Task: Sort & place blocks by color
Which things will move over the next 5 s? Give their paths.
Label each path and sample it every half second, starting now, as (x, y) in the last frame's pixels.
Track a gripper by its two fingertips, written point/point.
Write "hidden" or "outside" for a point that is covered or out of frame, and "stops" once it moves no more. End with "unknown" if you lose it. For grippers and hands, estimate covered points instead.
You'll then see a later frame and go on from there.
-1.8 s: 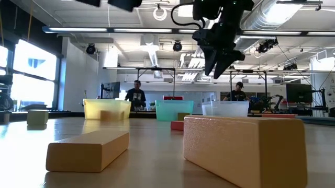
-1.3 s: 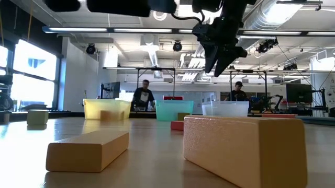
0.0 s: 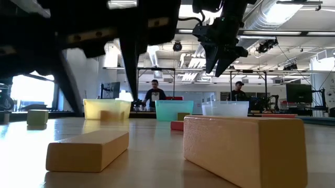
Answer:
flat orange rectangular block: (88, 151) (84, 151) (86, 151) (113, 141) (130, 136) stops
robot's left gripper: (134, 103)/(85, 119) (128, 132)/(80, 148) (127, 146)/(81, 161) (115, 146)/(94, 152) (137, 102)/(136, 103) (146, 101)/(143, 102) (173, 87)/(171, 87) (169, 86)/(163, 87) (163, 84)/(132, 86) (144, 112)/(108, 116) (151, 115)/(121, 119)

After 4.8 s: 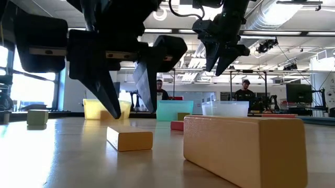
flat orange rectangular block: (129, 138) (129, 138) (146, 137) (153, 132) (167, 110) (177, 91) (177, 84) (176, 81) hidden hidden hidden
robot's left gripper: (153, 114)/(123, 120) (141, 128)/(107, 133) (147, 139)/(119, 146) (145, 139)/(133, 141) (161, 111)/(155, 112) (172, 89)/(172, 90) (170, 82)/(173, 83) (168, 82)/(173, 83) (171, 83)/(175, 83) (176, 84)/(179, 83) (179, 82)/(183, 81)
robot's right gripper: (210, 72)/(217, 75) (210, 72)/(217, 75) (209, 72)/(217, 75) (210, 72)/(217, 75) (209, 72)/(214, 75) (205, 62)/(209, 64) (205, 63)/(210, 65) (223, 74)/(230, 77) (254, 72)/(264, 74) (329, 61)/outside outside

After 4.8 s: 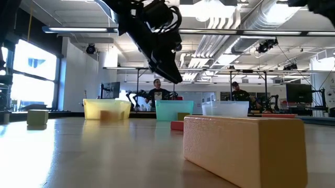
small orange cube: hidden hidden hidden hidden hidden hidden hidden hidden (202, 64) (190, 51) (179, 74)
robot's left gripper: (178, 83)/(181, 82) (181, 81)/(184, 80) (181, 81)/(185, 79) (181, 81)/(185, 79) (178, 75)/(182, 72) (175, 65)/(180, 64) (148, 73)/(151, 74) (144, 74)/(145, 76) (141, 77)/(142, 78) (124, 79)/(127, 80) (102, 82)/(105, 84)
robot's right gripper: outside outside outside outside outside outside outside (265, 87)/(270, 89) (196, 62)/(200, 66) (186, 49)/(189, 52) (175, 74)/(177, 77)

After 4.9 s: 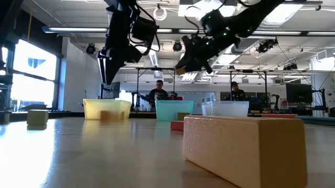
small orange cube: (180, 70) (174, 88) hidden hidden hidden hidden hidden hidden hidden hidden hidden
robot's left gripper: (104, 82)/(107, 84) (100, 66)/(103, 66) (91, 52)/(93, 51) (87, 48)/(89, 45) (79, 52)/(80, 49) (55, 78)/(51, 76) (40, 91)/(36, 88) (46, 93)/(42, 92) (43, 107)/(36, 109) (47, 113)/(39, 114) (40, 121)/(36, 122)
robot's right gripper: (176, 69)/(179, 71) (171, 87)/(174, 89) (171, 92)/(177, 95) (172, 88)/(178, 90) (167, 73)/(172, 76) (166, 71)/(171, 73) (166, 71)/(171, 74) (166, 71)/(172, 74) (165, 70)/(172, 74) (163, 70)/(170, 74) (161, 70)/(169, 74)

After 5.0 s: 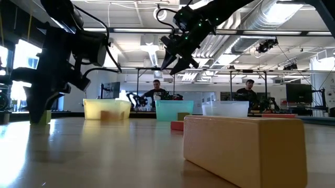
green cube: (41, 117) (66, 98) (93, 76) (128, 48) (138, 34) (141, 27) (139, 29) (143, 41) (180, 73) (213, 92) (227, 98)
robot's left gripper: (40, 121)/(36, 122) (46, 112)/(42, 111) (98, 81)/(95, 79) (132, 53)/(131, 52) (143, 38)/(143, 36) (145, 30)/(146, 28) (145, 32)/(146, 30) (145, 32)/(146, 29) (141, 37)/(144, 36) (135, 47)/(140, 45) (133, 49)/(139, 48)
robot's right gripper: (161, 70)/(169, 74) (156, 65)/(162, 71) (147, 43)/(151, 54) (139, 29)/(143, 43) (139, 20)/(142, 36) (140, 19)/(142, 35) (138, 24)/(139, 32) (139, 36)/(141, 42) (173, 76)/(176, 80) (214, 93)/(217, 93) (224, 101)/(228, 101)

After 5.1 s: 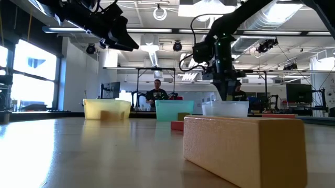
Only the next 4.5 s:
long red block: (278, 118) (278, 118) (278, 118) (278, 118) (278, 118) (278, 118) (273, 116) (260, 112) (214, 78) (186, 37)
robot's left gripper: (133, 49)/(139, 48) (132, 55)/(137, 53) (132, 55)/(136, 54) (132, 55)/(136, 54) (132, 56)/(137, 53) (131, 57)/(137, 52) (131, 58)/(138, 51) (132, 58)/(138, 50) (137, 50)/(139, 37) (146, 24)/(143, 10)
robot's right gripper: (225, 101)/(229, 100) (231, 99)/(240, 98) (247, 93)/(252, 90) (271, 85)/(272, 80) (280, 93)/(285, 95) (285, 113)/(288, 116) (290, 126)/(291, 127) (270, 119)/(272, 121) (217, 80)/(219, 85) (186, 37)/(187, 42)

